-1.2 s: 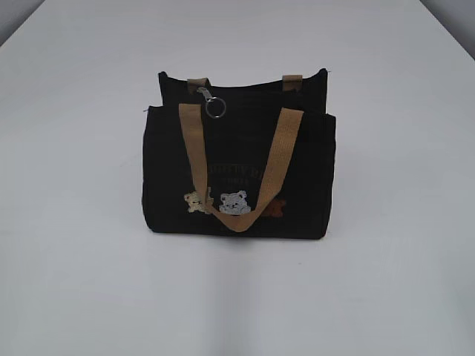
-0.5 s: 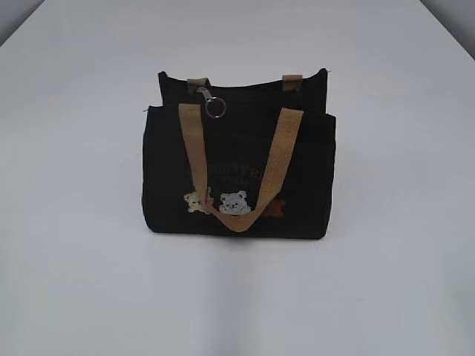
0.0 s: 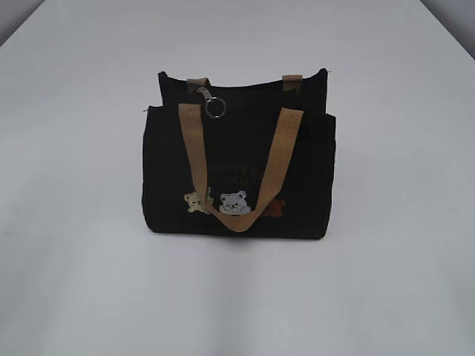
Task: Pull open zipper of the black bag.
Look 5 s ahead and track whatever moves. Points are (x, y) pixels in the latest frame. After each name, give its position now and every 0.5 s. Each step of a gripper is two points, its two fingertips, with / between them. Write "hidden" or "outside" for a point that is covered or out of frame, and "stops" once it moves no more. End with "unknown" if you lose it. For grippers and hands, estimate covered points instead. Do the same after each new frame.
robot's left gripper: outside (112, 122)/(127, 143) (183, 135)/(189, 146) (189, 141)/(191, 144) (189, 141)/(191, 144) (190, 139)/(192, 142) (185, 142)/(189, 147) (96, 164)/(112, 166) outside outside outside
robot's right gripper: outside outside outside (339, 77)/(357, 54) (229, 93)/(240, 73) (270, 47)/(270, 47) (374, 76)/(384, 77) (432, 135)/(464, 134) outside outside outside

